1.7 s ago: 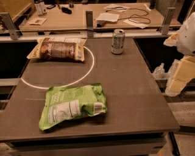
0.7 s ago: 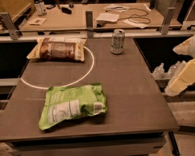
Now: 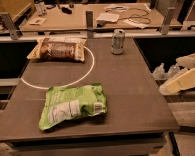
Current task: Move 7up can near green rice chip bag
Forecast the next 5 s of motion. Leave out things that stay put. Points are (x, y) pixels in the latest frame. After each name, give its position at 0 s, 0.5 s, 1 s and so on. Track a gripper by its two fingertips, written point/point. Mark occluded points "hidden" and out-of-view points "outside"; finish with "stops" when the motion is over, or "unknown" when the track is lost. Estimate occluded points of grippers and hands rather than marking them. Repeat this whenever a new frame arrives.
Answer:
robot gripper: (161, 90)/(177, 61) (155, 91)/(171, 65) (151, 91)/(165, 67) (149, 89)/(161, 66) (151, 83)/(165, 63) (153, 79)/(169, 60) (150, 75)/(165, 57) (144, 69)/(157, 50) (138, 58)/(147, 39) (131, 56)/(140, 38) (125, 53)/(136, 37)

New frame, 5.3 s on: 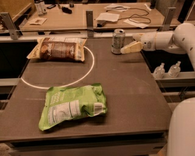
silver 7up can: (118, 42) (118, 42) (118, 42) (117, 42) (115, 42) (120, 44) (122, 49) (122, 54) (122, 57) (119, 58) (117, 59)
robot gripper: (122, 51)/(133, 36) (117, 51)/(128, 37) (113, 52)/(123, 37) (108, 50)/(117, 38) (107, 46)/(112, 38) (111, 49)/(116, 41) (114, 54)/(119, 45) (114, 59)/(119, 50) (113, 63)/(118, 53) (111, 65)/(115, 54) (108, 67)/(113, 55)

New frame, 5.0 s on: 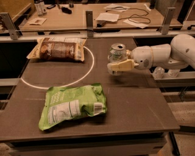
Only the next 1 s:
silver 7up can: (117, 59) (113, 64) (109, 70)
robot gripper: (108, 67)/(113, 55) (104, 72)/(109, 59) (100, 79)/(105, 65)

